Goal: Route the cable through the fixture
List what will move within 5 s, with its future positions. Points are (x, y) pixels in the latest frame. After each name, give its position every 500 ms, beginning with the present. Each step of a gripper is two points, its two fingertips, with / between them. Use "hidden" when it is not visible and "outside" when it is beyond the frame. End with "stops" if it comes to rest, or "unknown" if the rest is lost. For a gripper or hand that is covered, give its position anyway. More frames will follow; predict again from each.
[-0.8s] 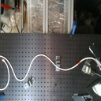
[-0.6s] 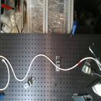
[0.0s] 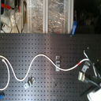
robot's right gripper: (94, 78)/(94, 77) (91, 82)/(92, 81) (92, 80)/(93, 80) (87, 86)/(88, 85) (86, 87)/(86, 86) (91, 82)/(91, 81) (91, 79)/(91, 77) (91, 77)/(91, 76) (90, 78)/(90, 76) (88, 78)/(88, 76) (84, 78)/(84, 77)

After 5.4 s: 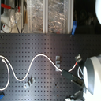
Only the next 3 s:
robot's right gripper: (81, 78)/(81, 77) (80, 77)/(80, 76) (83, 75)/(83, 74) (83, 72)/(84, 71) (79, 71)/(79, 70) (74, 68)/(74, 67) (73, 68)/(74, 67)

